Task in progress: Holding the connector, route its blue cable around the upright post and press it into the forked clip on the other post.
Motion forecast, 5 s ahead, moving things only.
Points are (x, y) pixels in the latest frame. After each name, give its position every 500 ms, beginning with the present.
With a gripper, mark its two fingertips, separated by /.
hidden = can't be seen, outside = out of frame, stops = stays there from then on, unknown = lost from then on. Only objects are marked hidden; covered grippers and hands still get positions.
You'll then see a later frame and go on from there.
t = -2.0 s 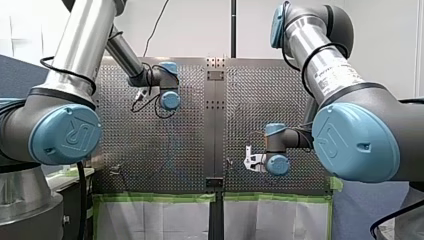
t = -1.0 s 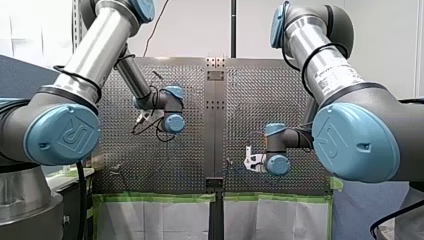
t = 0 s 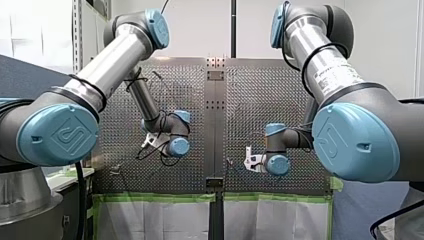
left gripper: (175, 142)/(181, 147) (175, 151)/(181, 155) (177, 153)/(183, 156) (179, 154)/(186, 157) (185, 159)/(192, 161) (191, 164)/(198, 165) (194, 165)/(202, 165) (198, 167)/(205, 166) (202, 169)/(209, 167) (206, 170)/(213, 168) (208, 169)/(215, 166)

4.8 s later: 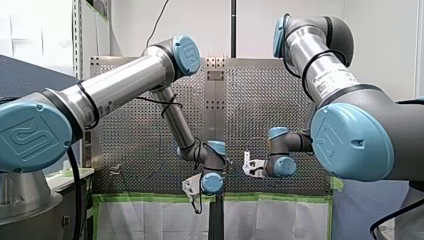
left gripper: (208, 170)/(215, 167) (209, 167)/(215, 164) (208, 167)/(214, 165) (206, 166)/(213, 165) (206, 166)/(212, 166) (207, 166)/(211, 166) (211, 165)/(213, 165) (214, 163)/(216, 163) (217, 162)/(219, 162) stops
right gripper: (262, 161)/(262, 165) (260, 161)/(260, 165) (260, 161)/(260, 165) (260, 161)/(260, 165) (260, 161)/(260, 165) (260, 161)/(260, 165) (262, 160)/(262, 164) (265, 158)/(265, 162) (269, 157)/(269, 161) (273, 156)/(273, 160) (273, 155)/(273, 159)

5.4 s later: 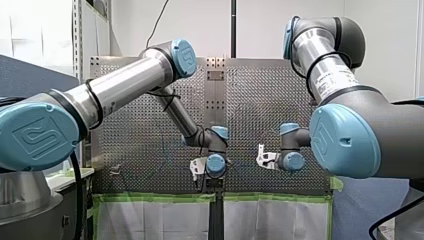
left gripper: (219, 158)/(221, 158) (220, 160)/(222, 160) (220, 161)/(222, 161) (222, 162)/(224, 162) (225, 163)/(227, 163) (226, 162)/(229, 162) (225, 160)/(230, 159) (224, 157)/(231, 157) (222, 153)/(229, 152) (216, 147)/(224, 144) (210, 140)/(218, 136)

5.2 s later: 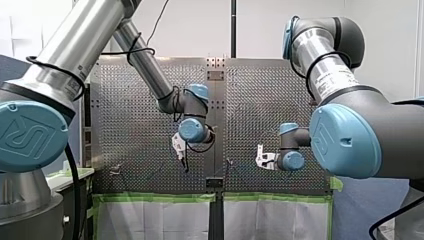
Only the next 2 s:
left gripper: (208, 137)/(216, 133) (199, 131)/(207, 127) (191, 125)/(197, 119) (186, 112)/(192, 106) (183, 110)/(189, 104)

